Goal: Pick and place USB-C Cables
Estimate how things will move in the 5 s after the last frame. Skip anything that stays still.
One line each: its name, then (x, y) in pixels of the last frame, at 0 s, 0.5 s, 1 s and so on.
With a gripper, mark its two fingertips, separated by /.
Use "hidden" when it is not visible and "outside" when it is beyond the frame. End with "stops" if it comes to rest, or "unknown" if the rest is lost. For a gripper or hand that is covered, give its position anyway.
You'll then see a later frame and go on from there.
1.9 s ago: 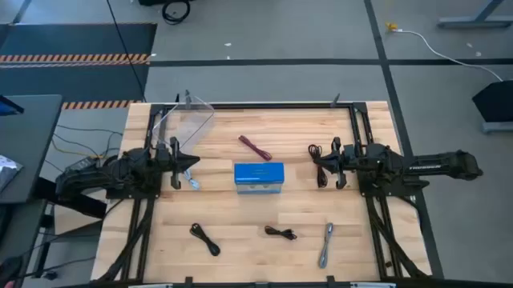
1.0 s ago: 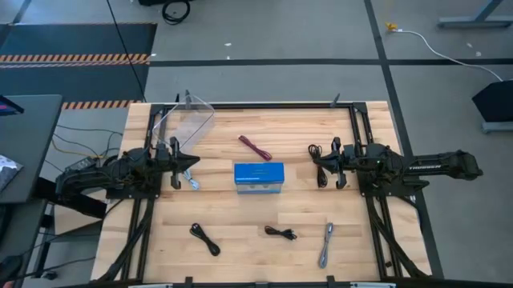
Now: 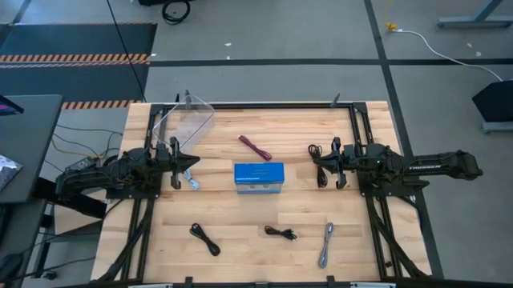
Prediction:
robot's left gripper: (200, 158)/(200, 159) (200, 158)/(200, 159) (200, 158)/(200, 159) (200, 158)/(200, 159) (200, 158)/(200, 159) (199, 156)/(199, 158) (193, 151)/(192, 153) (202, 145)/(203, 153) (200, 168)/(197, 178) (199, 175)/(192, 183) (192, 178)/(186, 185)
robot's right gripper: (314, 161)/(313, 160) (314, 161)/(313, 160) (314, 161)/(313, 160) (314, 161)/(313, 160) (314, 161)/(313, 160) (314, 159)/(314, 159) (320, 150)/(320, 150) (335, 133)/(335, 133) (328, 138)/(329, 135) (327, 141)/(329, 134) (327, 144)/(328, 136)

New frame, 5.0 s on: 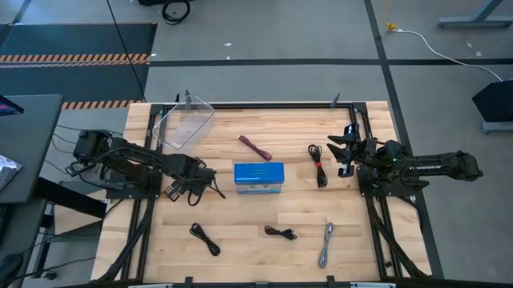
light blue cable: hidden hidden hidden hidden (184, 144) (182, 123) (184, 125) (186, 126) (190, 134) stops
robot's left gripper: (192, 178)/(186, 185) (195, 175)/(189, 182) (190, 178)/(189, 180) (201, 166)/(200, 168) (196, 136)/(196, 139) (185, 120)/(186, 122) (184, 121)/(186, 122) (186, 121)/(189, 124) (185, 122)/(190, 127) (196, 132)/(199, 139) (210, 176)/(208, 185)

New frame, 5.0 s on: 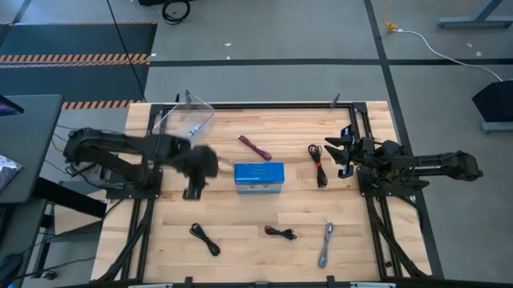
black cable: (205, 239) hidden hidden hidden hidden hidden hidden (181, 141) (180, 132) (181, 123) (184, 126)
robot's left gripper: (210, 176)/(208, 185) (206, 214)/(202, 223) (209, 232)/(204, 240) (211, 240)/(206, 248) (207, 233)/(202, 240) (210, 229)/(208, 232) (200, 188)/(199, 191) (192, 150)/(193, 152) (184, 124)/(186, 126) stops

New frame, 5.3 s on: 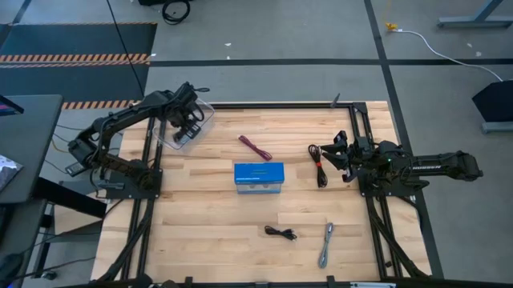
robot's left gripper: (182, 122)/(188, 127) (199, 120)/(204, 126) (223, 128)/(224, 136) (232, 121)/(233, 129) (235, 131)/(235, 138) (234, 132)/(235, 140) (239, 137)/(239, 144) (242, 136)/(242, 143) (242, 134)/(243, 141) (244, 137)/(245, 144) (242, 139)/(243, 140)

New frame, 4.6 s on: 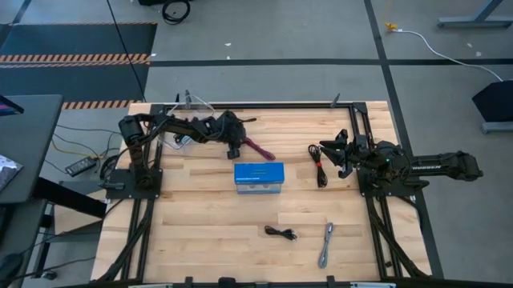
maroon cable: (258, 148) (257, 142) (246, 135) (221, 130) (212, 148) (212, 148) (212, 148) (209, 147) (206, 141) (203, 134) (193, 128)
robot's left gripper: (244, 137)/(245, 143) (240, 139)/(240, 139) (232, 129)/(232, 129) (215, 113)/(215, 114) (213, 119)/(215, 122) (211, 136)/(214, 143) (212, 141)/(215, 148) (213, 144)/(214, 147) (217, 145)/(217, 147) (212, 133)/(212, 134) (200, 117)/(200, 117)

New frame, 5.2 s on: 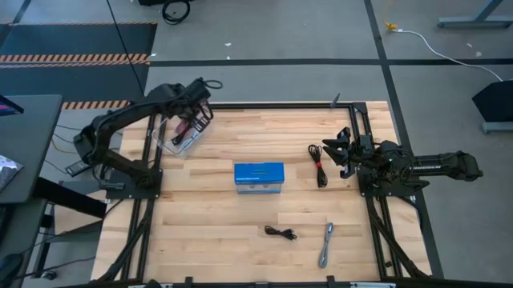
robot's left gripper: (192, 113)/(193, 114) (188, 120)/(189, 121) (184, 119)/(190, 123) (176, 115)/(182, 119) (171, 112)/(178, 116) (174, 112)/(181, 116) (206, 102)/(211, 108) (227, 130)/(230, 138) (220, 162)/(221, 170) (215, 172)/(216, 180) (213, 178)/(213, 187)
robot's right gripper: (323, 147)/(323, 140) (323, 147)/(323, 141) (323, 147)/(323, 141) (323, 147)/(322, 141) (323, 147)/(322, 141) (323, 147)/(322, 141) (323, 147)/(322, 141) (320, 151)/(319, 145) (305, 140)/(307, 136) (306, 149)/(310, 146) (316, 163)/(323, 159)

